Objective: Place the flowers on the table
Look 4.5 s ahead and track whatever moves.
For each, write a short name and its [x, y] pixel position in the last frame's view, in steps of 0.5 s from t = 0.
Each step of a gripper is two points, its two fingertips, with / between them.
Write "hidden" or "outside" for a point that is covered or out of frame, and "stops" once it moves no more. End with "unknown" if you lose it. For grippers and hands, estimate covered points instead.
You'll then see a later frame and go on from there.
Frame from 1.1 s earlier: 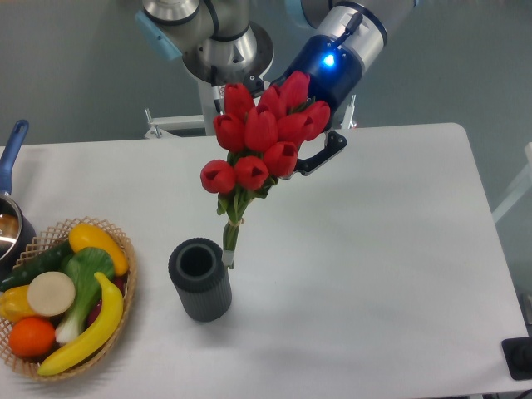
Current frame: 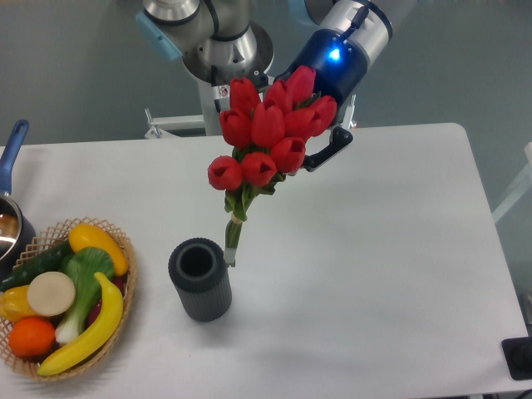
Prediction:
red tulip bouquet: [267, 146] [284, 158] [322, 180] [347, 191] [360, 198] [368, 208] [360, 233] [353, 255] [357, 270] [397, 283]
gripper: [267, 185]/[232, 161] [280, 198]/[245, 174] [334, 210]/[296, 198] [360, 205]/[326, 202] [381, 189]/[351, 190] [390, 189]/[363, 188] [380, 215]/[355, 212] [373, 235]/[349, 232] [371, 247]/[346, 243] [396, 245]/[349, 240]

